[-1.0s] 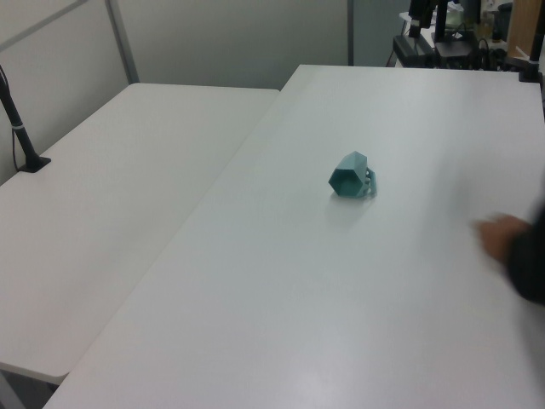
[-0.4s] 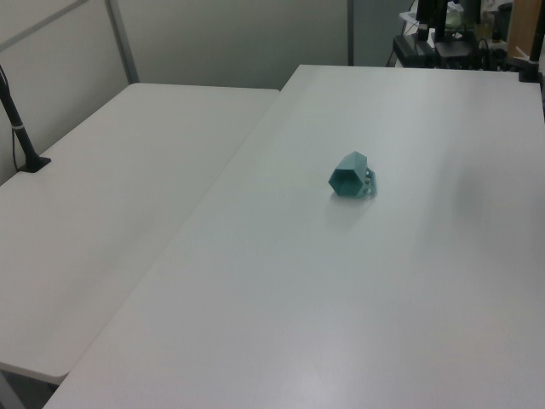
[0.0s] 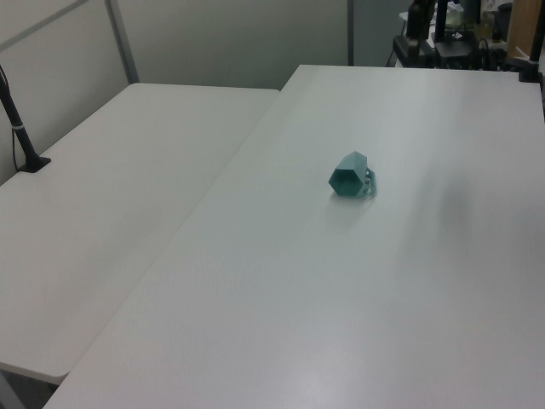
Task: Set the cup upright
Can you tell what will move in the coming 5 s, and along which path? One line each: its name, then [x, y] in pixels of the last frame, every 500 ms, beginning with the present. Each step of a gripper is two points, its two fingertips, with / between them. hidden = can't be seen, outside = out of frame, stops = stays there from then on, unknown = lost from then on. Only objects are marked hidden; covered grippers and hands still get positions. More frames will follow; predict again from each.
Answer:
teal hexagonal cup: [352, 175] [352, 175] [352, 175] [352, 175] [352, 175] [352, 175] [349, 172] [345, 150] [376, 171] [373, 178] [374, 186]
gripper: [422, 39]/[412, 55] [369, 84]/[356, 114] [346, 115]/[335, 152] [345, 144]/[337, 181] [356, 143]/[348, 178] [354, 158]/[351, 170] [350, 157]/[349, 163] [351, 135]/[349, 139] [384, 155]/[383, 158] [378, 163]/[376, 165] [383, 178]/[380, 181]

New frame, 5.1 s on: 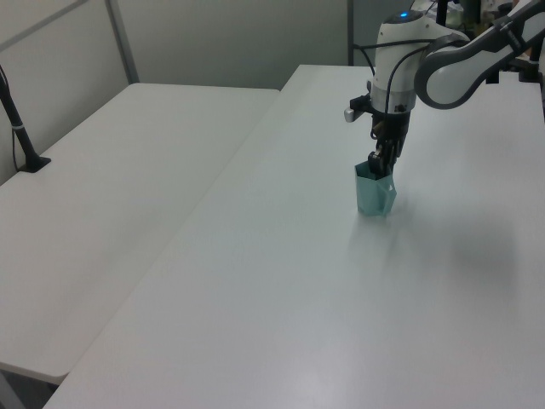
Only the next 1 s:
gripper: [387, 175]/[381, 182] [390, 158]/[373, 176] [377, 117]/[357, 132]

